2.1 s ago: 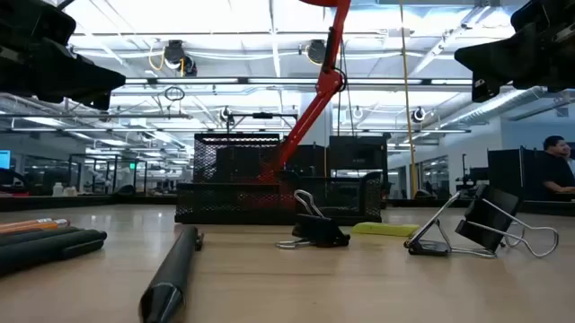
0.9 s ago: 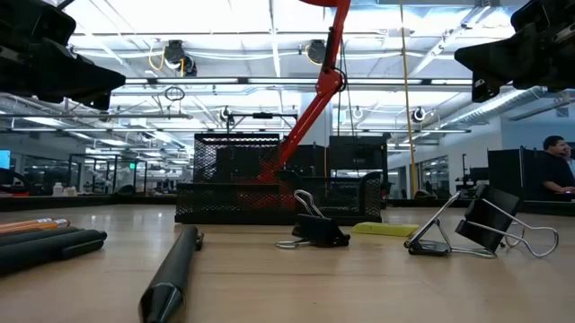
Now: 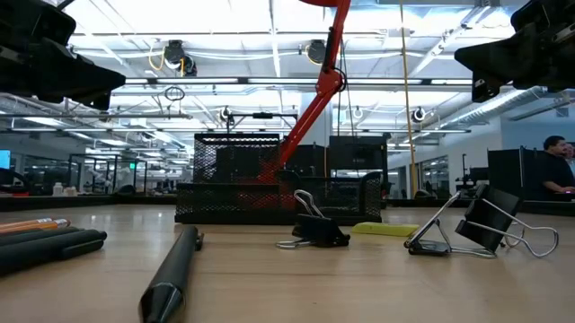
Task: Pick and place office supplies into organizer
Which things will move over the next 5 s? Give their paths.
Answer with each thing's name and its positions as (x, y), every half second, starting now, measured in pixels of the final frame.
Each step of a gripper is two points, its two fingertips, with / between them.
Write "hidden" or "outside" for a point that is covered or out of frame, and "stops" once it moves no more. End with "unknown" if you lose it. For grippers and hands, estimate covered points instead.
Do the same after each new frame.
robot's left gripper: (123, 79)/(119, 77) (123, 79)/(119, 77) (125, 81)/(121, 80) (132, 80)/(129, 79) (132, 36)/(129, 33) (133, 24)/(130, 22) (139, 28)/(137, 25) (147, 42)/(146, 40) (150, 49)/(149, 47) stops
robot's right gripper: (459, 70)/(459, 70) (459, 70)/(459, 70) (459, 70)/(459, 70) (459, 67)/(459, 67) (459, 63)/(459, 63) (459, 62)/(459, 62) (453, 54)/(452, 56) (410, 38)/(402, 47) (313, 59)/(317, 65) (297, 88)/(301, 103) (289, 160)/(293, 168)

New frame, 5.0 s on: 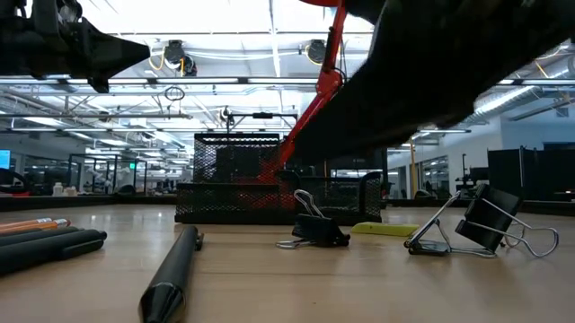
black binder clip: (316, 227) (316, 227) (317, 224) (312, 224) (288, 223) (284, 217) (290, 224) (290, 224) (290, 224) (290, 224) (281, 209)
robot's right gripper: (289, 160)/(293, 168) (313, 219)/(316, 216) (300, 205)/(307, 204) (292, 225)/(298, 222) (290, 217)/(290, 216) (280, 165)/(280, 165) (281, 103)/(281, 105) (279, 171)/(276, 174) (277, 192)/(276, 189) (277, 208)/(277, 202) (275, 215)/(275, 214)

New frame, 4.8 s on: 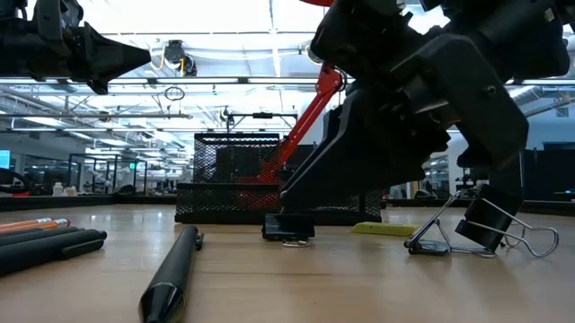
black binder clip: (289, 223) (270, 189) (250, 156) (237, 151) (238, 174) (242, 187) (244, 204) stops
robot's right gripper: (278, 209)/(277, 204) (264, 206)/(263, 206) (238, 57)/(238, 57) (228, 144)/(228, 144) (234, 166)/(234, 166) (241, 177)/(241, 177) (239, 177)/(241, 176) (247, 51)/(250, 56) (322, 36)/(321, 47) (341, 192)/(349, 195) (366, 217)/(381, 218)

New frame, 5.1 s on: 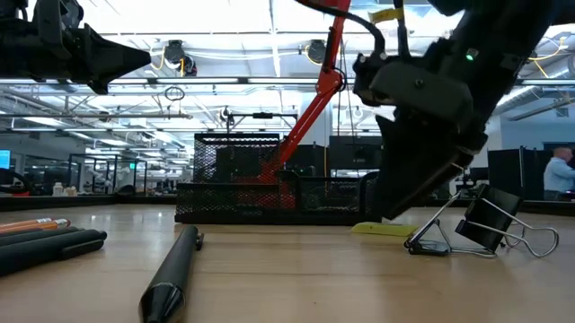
yellow eraser: (385, 230) (384, 229) (379, 222) (380, 222) (363, 188) (319, 122) (279, 83) (246, 115) (235, 158) (235, 179) (234, 200)
robot's right gripper: (371, 223)/(386, 223) (371, 234)/(385, 236) (364, 233)/(378, 236) (376, 239)/(382, 241) (363, 227)/(364, 228) (295, 89)/(295, 90) (268, 82)/(268, 83) (234, 118)/(235, 119) (225, 170)/(225, 170) (231, 177)/(232, 176) (231, 176)/(234, 175)

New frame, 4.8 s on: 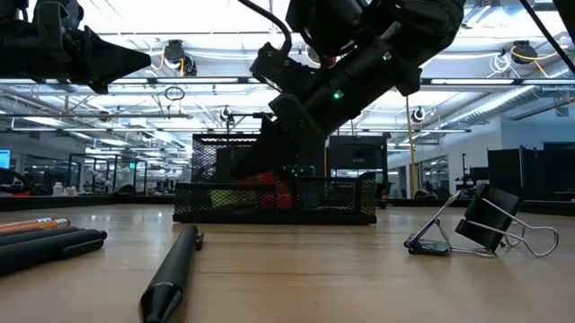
black binder clip: (437, 238) (437, 238) (437, 238) (437, 238) (437, 238) (437, 238) (437, 238) (437, 238) (437, 238) (436, 235) (408, 187)
robot's left gripper: (151, 60)/(150, 58) (151, 60)/(150, 58) (151, 61)/(150, 59) (151, 61)/(150, 59) (151, 66)/(150, 64) (151, 68)/(150, 66) (151, 69)/(150, 67) (151, 73)/(150, 72) stops
robot's right gripper: (230, 177)/(233, 176) (229, 112)/(231, 113) outside outside (392, 1)/(392, 1) (477, 33)/(477, 33) (448, 74)/(412, 79) (472, 159)/(419, 138) (457, 208)/(418, 184) (443, 221)/(425, 210) (410, 186)/(409, 185)

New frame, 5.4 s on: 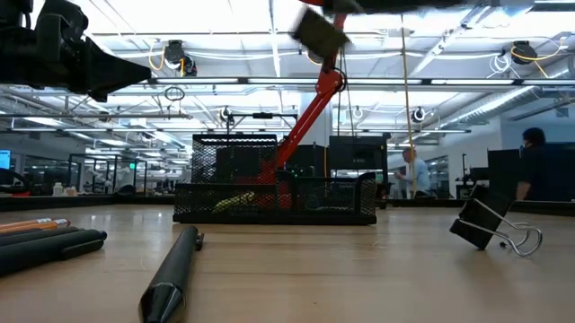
black binder clip: (323, 31) (308, 50) (280, 93) (244, 138) (244, 174) (252, 181) (245, 182) stops
robot's right gripper: (315, 7)/(315, 7) (303, 42)/(303, 42) (324, 78)/(324, 78) (245, 125)/(245, 125) (244, 161)/(244, 161) (252, 173)/(252, 172) (247, 176)/(251, 172) (248, 92)/(254, 92) outside outside outside

